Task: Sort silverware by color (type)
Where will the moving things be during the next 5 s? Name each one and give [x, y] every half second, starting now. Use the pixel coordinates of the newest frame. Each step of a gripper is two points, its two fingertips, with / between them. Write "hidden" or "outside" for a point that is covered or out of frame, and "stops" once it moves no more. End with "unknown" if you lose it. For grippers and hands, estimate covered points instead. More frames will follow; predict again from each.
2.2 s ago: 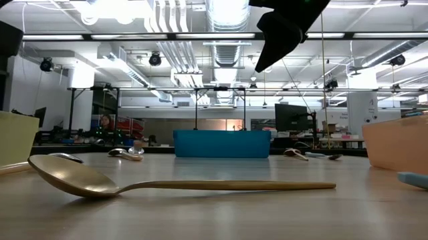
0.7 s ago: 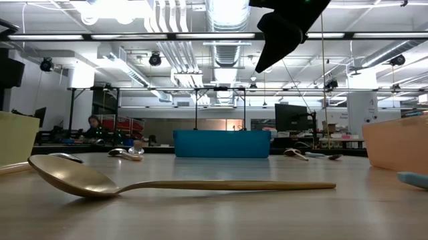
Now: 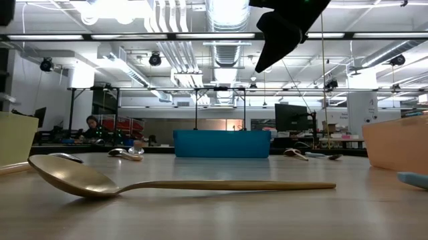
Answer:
silver spoon with grey handle: hidden hidden hidden hidden hidden hidden hidden hidden [175, 1] [174, 7] [182, 9]
robot's right gripper: [258, 72]/[259, 71] [254, 70]/[255, 69] [234, 7]/[232, 10] outside outside outside outside outside outside outside outside

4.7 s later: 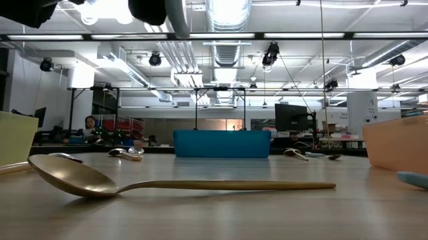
silver spoon with grey handle: [174, 9] [187, 8] [201, 7] [209, 7] [208, 9] [208, 11] [206, 11] [203, 11] [196, 7] [189, 4] [73, 5]
robot's left gripper: outside outside outside outside [196, 7]/outside [166, 11]/[168, 2] [196, 2]/outside outside outside outside outside

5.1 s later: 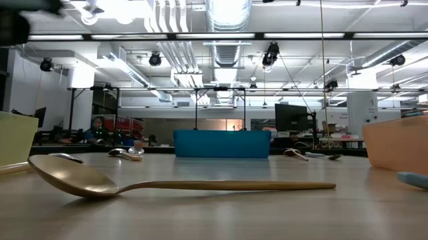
silver spoon with grey handle: [50, 5] [16, 51] [6, 74] [9, 73] [9, 84] [7, 87] [6, 86] [5, 98] [3, 111] stops
robot's left gripper: [63, 17]/[63, 14] outside outside outside outside outside outside outside outside outside outside
robot's right gripper: outside [215, 31]/[222, 35] [211, 32]/[219, 35] [206, 23]/[215, 28] [203, 11]/[212, 17] [202, 10]/[212, 17] [202, 11]/[211, 17] [203, 13]/[212, 19] [203, 12]/[212, 19] [204, 9]/[212, 15] [211, 29]/[219, 34]

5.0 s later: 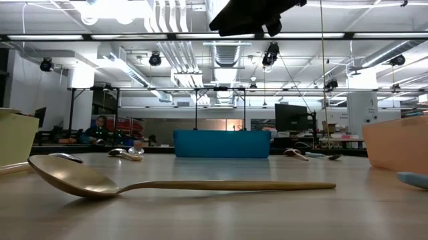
silver spoon with grey handle: [3, 111] [3, 111] [4, 103] [4, 95] hidden hidden hidden hidden hidden hidden [15, 3]
robot's right gripper: [211, 29]/[219, 34] [212, 23]/[219, 29] [212, 21]/[219, 27] [212, 21]/[219, 28] [207, 10]/[212, 19] [174, 16]/[180, 25] [177, 10]/[182, 21] [178, 11]/[184, 22] outside outside outside

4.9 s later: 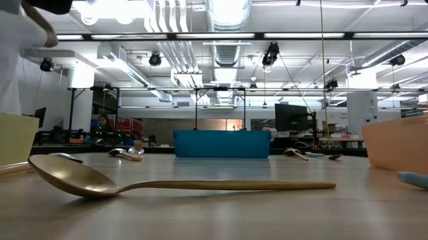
silver spoon with grey handle: [8, 2] [41, 5] [47, 5] [57, 6] [75, 9] [103, 14] [132, 19] [162, 24] [193, 28] [190, 22] [187, 20]
robot's left gripper: outside outside outside outside outside outside [120, 15]/[115, 5] [120, 18]/[116, 8] [120, 18]/[116, 7] [120, 19]/[116, 7] [137, 19]/[135, 7]

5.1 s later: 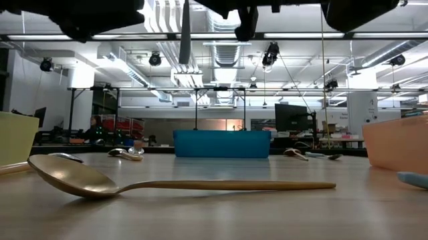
silver spoon with grey handle: [186, 20] [173, 24] [159, 27] [155, 27] [154, 27] [145, 33] [135, 35] [127, 27] hidden hidden hidden
robot's left gripper: [144, 17]/[144, 7] [151, 26]/[157, 21] [151, 32]/[159, 29] [153, 34]/[160, 32] [155, 35]/[163, 32] [156, 32]/[163, 31] [156, 31]/[156, 31] [149, 24]/[150, 23] outside outside outside
robot's right gripper: outside outside outside outside outside [150, 5]/[150, 5] [141, 6]/[141, 7] [134, 8]/[140, 14] outside outside outside/[184, 4]

